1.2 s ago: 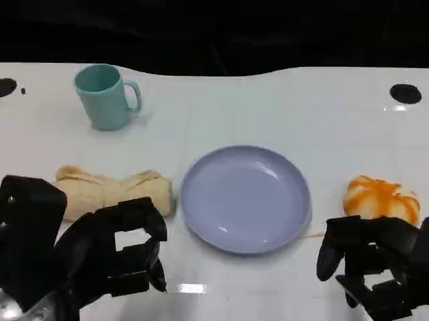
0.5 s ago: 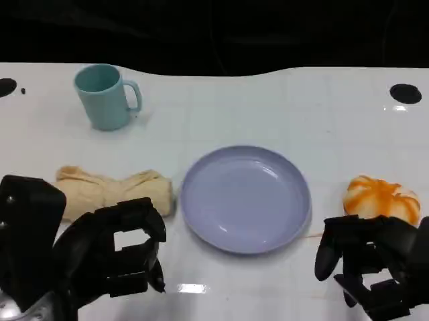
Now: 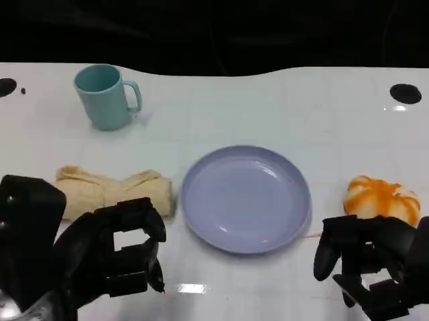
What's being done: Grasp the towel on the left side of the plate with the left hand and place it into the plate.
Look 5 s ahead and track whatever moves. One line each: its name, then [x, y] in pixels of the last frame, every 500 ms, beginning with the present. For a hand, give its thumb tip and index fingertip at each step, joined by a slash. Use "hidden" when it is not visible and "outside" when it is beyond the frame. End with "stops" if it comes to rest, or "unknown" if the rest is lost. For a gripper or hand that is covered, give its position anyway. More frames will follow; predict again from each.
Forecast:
rolled beige towel: [110, 195] [110, 195] [110, 195] [108, 196] [105, 198] [110, 195] [123, 169] [177, 162] [222, 181] [238, 188] [240, 189]
left black robot hand: [155, 239]/[163, 241] [158, 231]/[168, 205] [139, 218]/[157, 163] [121, 212]/[140, 159] [117, 212]/[131, 178] [118, 209]/[134, 179] [130, 190]/[146, 148] [182, 187]/[203, 144] [217, 201]/[244, 164] [226, 204]/[264, 150] [205, 202]/[243, 145]
right black robot hand: [332, 276]/[318, 280] [332, 275]/[317, 280] [331, 274]/[316, 279] [330, 274]/[316, 279] [329, 275]/[314, 279] [328, 275]/[314, 279] [328, 276]/[314, 279] [326, 279]/[312, 283] stops

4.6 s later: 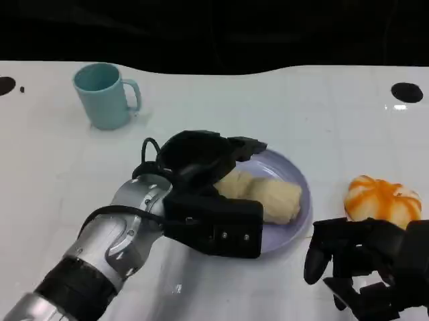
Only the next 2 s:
left black robot hand: [227, 204]/[267, 145] [200, 202]/[237, 144] [179, 212]/[206, 188] [161, 223]/[178, 227] [159, 236]/[168, 240]
right black robot hand: [323, 279]/[309, 284] [323, 279]/[308, 284] [324, 276]/[310, 281] [326, 274]/[312, 279] [331, 276]/[318, 280]

